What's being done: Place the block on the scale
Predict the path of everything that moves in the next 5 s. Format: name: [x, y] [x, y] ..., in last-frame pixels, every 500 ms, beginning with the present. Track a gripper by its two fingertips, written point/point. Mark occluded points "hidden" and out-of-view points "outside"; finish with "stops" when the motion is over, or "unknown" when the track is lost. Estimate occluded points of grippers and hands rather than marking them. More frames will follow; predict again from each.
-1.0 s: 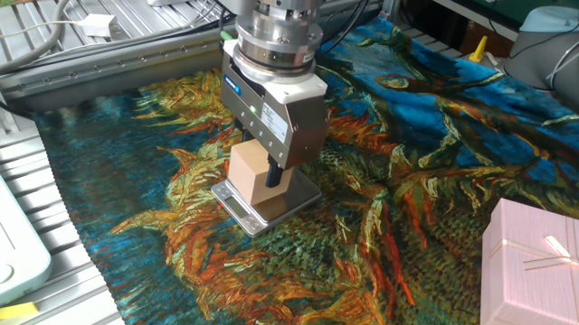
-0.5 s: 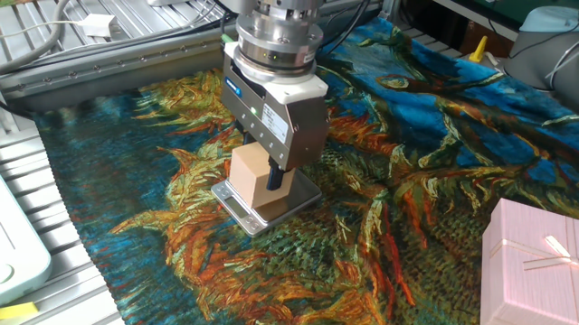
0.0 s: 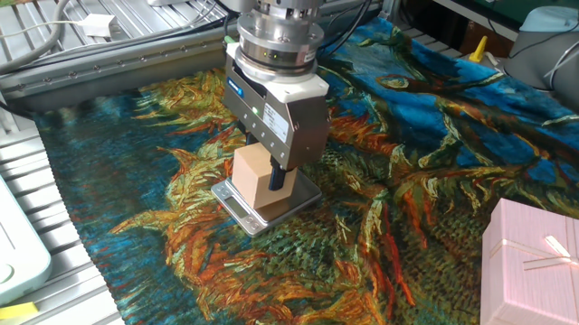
gripper: [267, 170]/[264, 167] [268, 169]/[265, 166] [269, 169]/[267, 166] [268, 169]/[265, 166] [272, 174]/[269, 171] [273, 176]/[270, 173] [274, 176]/[271, 174] [277, 180]/[268, 171] [284, 185]/[266, 169] stops

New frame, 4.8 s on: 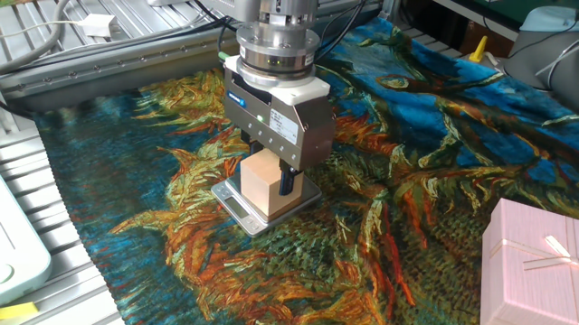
gripper: [284, 185]/[264, 169] [282, 185]/[262, 168] [289, 190]/[259, 165] [289, 189]/[257, 165] [294, 190]/[249, 159] [291, 179]/[244, 148] [283, 149]/[247, 126] [284, 123]/[250, 97] [272, 90]/[269, 87] [275, 87]/[273, 83] [273, 92]/[271, 88]

